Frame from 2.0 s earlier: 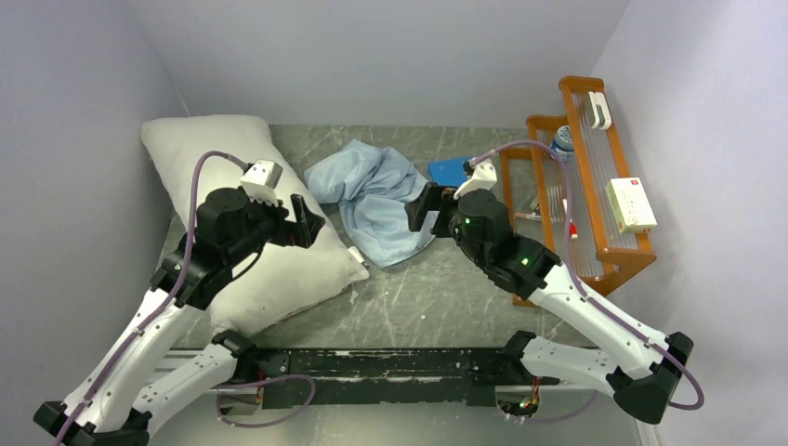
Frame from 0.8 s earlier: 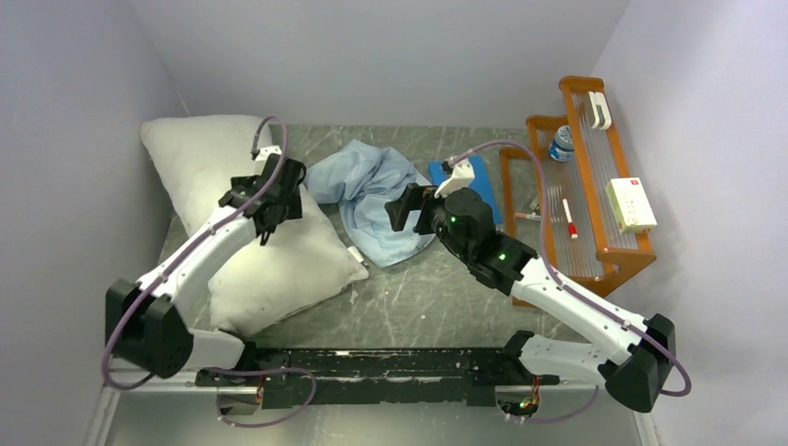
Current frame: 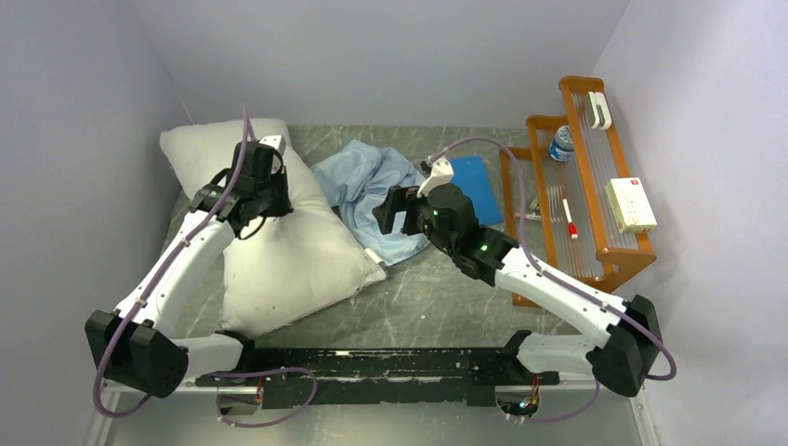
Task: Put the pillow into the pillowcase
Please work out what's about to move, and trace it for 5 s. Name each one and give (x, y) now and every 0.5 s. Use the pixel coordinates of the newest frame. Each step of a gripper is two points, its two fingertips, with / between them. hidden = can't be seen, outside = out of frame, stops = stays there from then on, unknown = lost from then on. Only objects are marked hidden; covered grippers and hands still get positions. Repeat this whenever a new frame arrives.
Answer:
light blue pillowcase: (376, 200) (376, 200) (374, 197) (367, 185) (364, 188) (369, 188) (365, 191) (365, 178) (368, 166) (369, 153) (365, 148)
robot's left gripper: (290, 205)/(291, 205) (276, 216)/(282, 215) (291, 192)/(313, 194) (328, 187)/(346, 206) (351, 182)/(369, 203) (356, 172)/(357, 173) (367, 146)/(367, 146) (370, 126)/(371, 127) (318, 102)/(319, 102) (291, 132)/(292, 133) (289, 120)/(290, 120)
robot's right gripper: (374, 210)/(408, 204) (383, 210)/(417, 205) (398, 230)/(410, 228) (363, 163)/(364, 163) (355, 159)/(356, 159) (363, 144)/(385, 147) (375, 206)/(396, 191) (356, 206)/(379, 194) (419, 163)/(419, 163) (446, 100)/(446, 100) (416, 84)/(416, 83)

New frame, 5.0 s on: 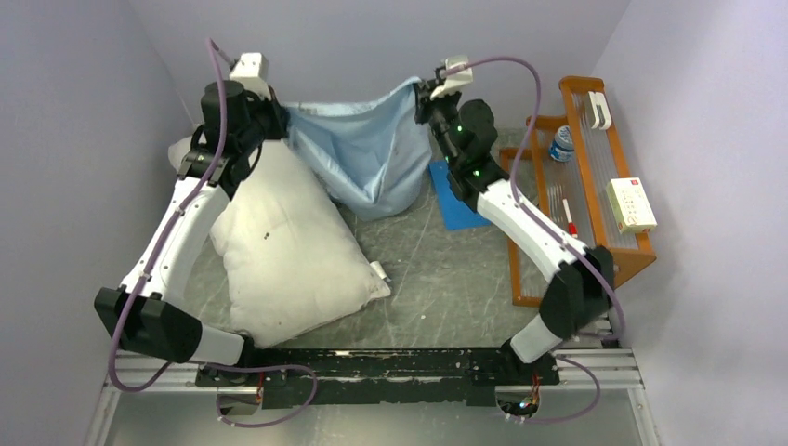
white pillow: (278, 232) (278, 232) (278, 232) (304, 239) (334, 247) (365, 256) (366, 256) (363, 264) (383, 291) (389, 298) (384, 302)
light blue pillowcase: (364, 148) (340, 121) (347, 163) (349, 159) (350, 156) (352, 152) (349, 150) (347, 153) (347, 155) stops
robot's left gripper: (288, 113)/(288, 113) (271, 98)/(272, 98) (302, 117)/(303, 117) (300, 106)/(301, 106) (293, 104)/(294, 104) (291, 106)/(291, 106) (283, 118)/(284, 118) (285, 121)/(285, 121) (292, 116)/(292, 116) (289, 129)/(290, 129) (291, 153)/(292, 153)
robot's right gripper: (415, 78)/(416, 78) (401, 71)/(405, 69) (343, 191)/(372, 179) (299, 246)/(329, 228) (330, 235)/(331, 234) (386, 244)/(420, 227) (310, 206)/(340, 180) (303, 209)/(304, 208) (343, 235)/(343, 234) (348, 256)/(348, 255) (330, 248)/(331, 248)

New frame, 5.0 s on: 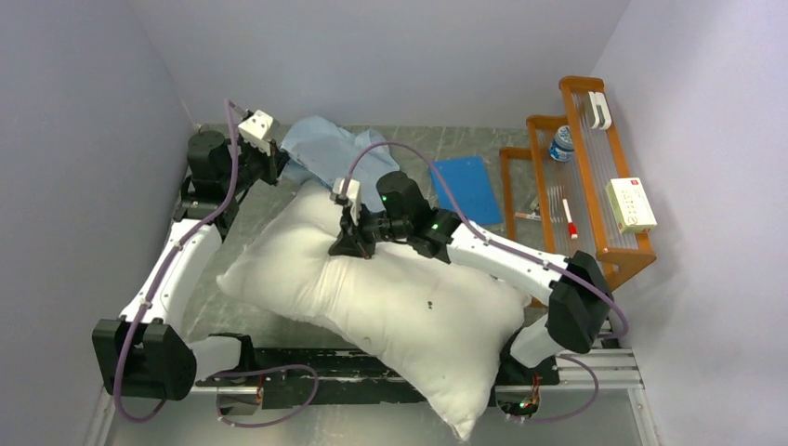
white pillow: (384, 302) (407, 277) (412, 272) (416, 266) (412, 275) (409, 278) (406, 278) stops
light blue pillowcase: (342, 159) (337, 159) (336, 160) (335, 161) (331, 166) (327, 171) (321, 178) stops
robot's left gripper: (291, 152)/(292, 152) (288, 167)/(288, 167) (291, 168)/(291, 168) (284, 179)/(285, 179) (306, 198)/(308, 199) (289, 188)/(311, 198) (296, 152)/(319, 166) (328, 143)/(346, 164) (338, 143)/(352, 167) (342, 147)/(353, 168) (354, 160)/(354, 160)
robot's right gripper: (330, 249)/(330, 248) (369, 205)/(369, 205) (382, 182)/(383, 182) (391, 172)/(392, 172) (365, 191)/(365, 191) (353, 205)/(365, 201) (372, 170)/(401, 162) (375, 194)/(400, 187) (377, 199)/(402, 191) (377, 199)/(402, 191) (378, 205)/(402, 200)

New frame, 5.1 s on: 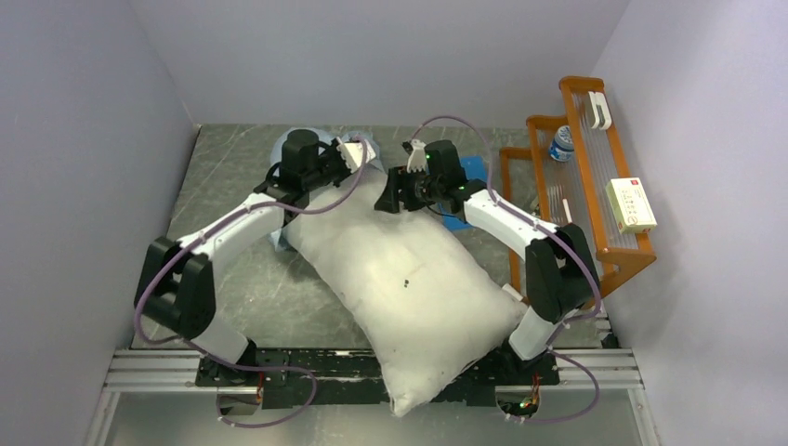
white pillow: (401, 280) (404, 289) (409, 286) (409, 283) (409, 283) (412, 282) (415, 279) (414, 270) (413, 261) (404, 248) (386, 225)
light blue pillowcase: (323, 180) (327, 176) (338, 172) (336, 179) (336, 179) (337, 176) (339, 173) (338, 169) (337, 165) (329, 159) (312, 149)
robot's left gripper: (360, 157)/(360, 157) (378, 182)/(378, 183) (378, 203)/(381, 208) (318, 160)/(350, 175) (260, 187)/(291, 180) (247, 201)/(274, 186) (263, 209)/(284, 202) (284, 195)/(306, 200) (282, 183)/(307, 193) (307, 183)/(309, 184) (330, 185)/(331, 185)
robot's right gripper: (375, 207)/(390, 204) (382, 202)/(383, 202) (387, 186)/(402, 189) (380, 189)/(413, 184) (340, 235)/(373, 213) (336, 264)/(357, 237) (356, 223)/(357, 222) (359, 203)/(360, 202) (360, 198)/(360, 197) (357, 190)/(358, 190) (361, 166)/(362, 166)

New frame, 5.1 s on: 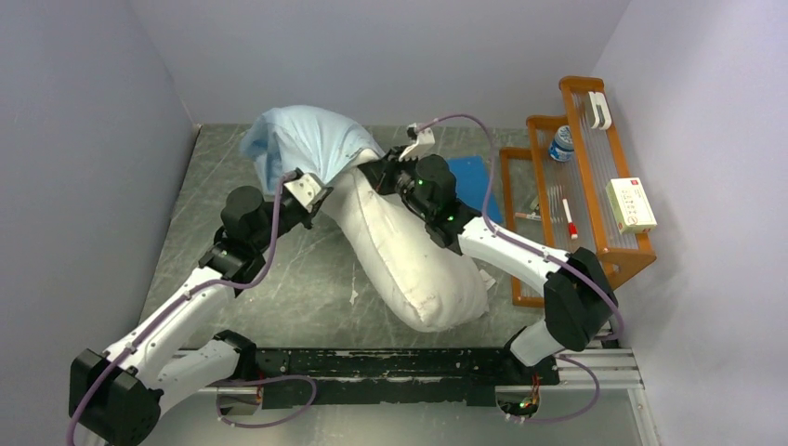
white pillow: (384, 222) (375, 230) (366, 241) (355, 260) (354, 261) (353, 261) (353, 261) (353, 259) (360, 251) (367, 243) (367, 241)
light blue pillowcase: (310, 148) (302, 159) (295, 174) (278, 199) (272, 203) (272, 202) (275, 199) (282, 192) (295, 187) (308, 181) (315, 182)
robot's left gripper: (333, 187)/(334, 188) (353, 200)/(353, 201) (334, 213)/(344, 230) (289, 163)/(318, 178) (302, 168)/(330, 187) (311, 171)/(337, 190) (332, 172)/(333, 173) (380, 188)/(380, 188) (398, 215)/(398, 215) (367, 193)/(394, 213) (288, 174)/(321, 176)
robot's right gripper: (363, 162)/(363, 162) (370, 141)/(371, 141) (346, 184)/(354, 180) (352, 191)/(379, 173) (366, 199)/(390, 189) (368, 213)/(392, 202) (369, 219)/(390, 209) (374, 212)/(374, 212) (386, 196)/(386, 196) (384, 181)/(411, 181) (362, 193)/(395, 182)

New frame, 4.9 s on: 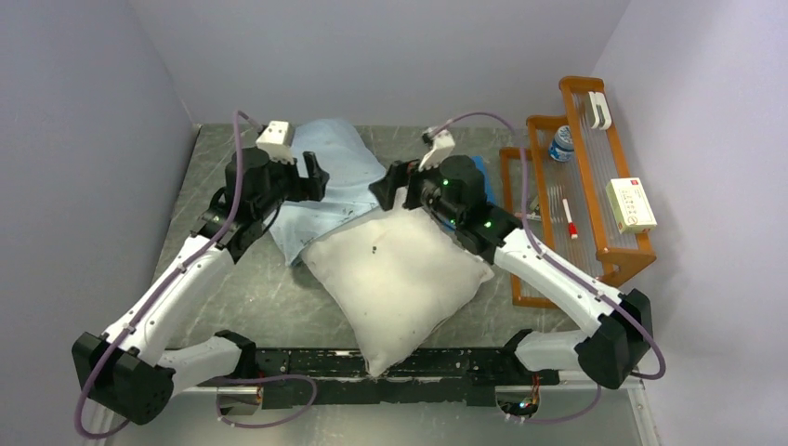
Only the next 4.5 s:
white pillow: (367, 241) (367, 241) (367, 241) (365, 233) (364, 217) (367, 204) (372, 198) (377, 192) (366, 191) (350, 195)
light blue pillowcase: (315, 182) (315, 182) (315, 181) (316, 175) (316, 162) (315, 144) (318, 136) (317, 138) (297, 150) (271, 156)
robot's left gripper: (295, 170)/(328, 174) (251, 212)/(278, 200) (251, 221)/(277, 210) (249, 219)/(270, 210) (263, 206)/(282, 205) (273, 191)/(293, 199) (304, 188)/(326, 200) (355, 188)/(355, 188) (392, 204)/(393, 204) (380, 187)/(380, 187)
robot's right gripper: (370, 186)/(403, 177) (320, 265)/(347, 235) (319, 269)/(342, 239) (333, 242)/(333, 242) (347, 187)/(348, 187) (365, 172)/(365, 172) (377, 165)/(377, 165) (384, 149)/(385, 149) (385, 135)/(385, 135) (371, 135)/(385, 148)

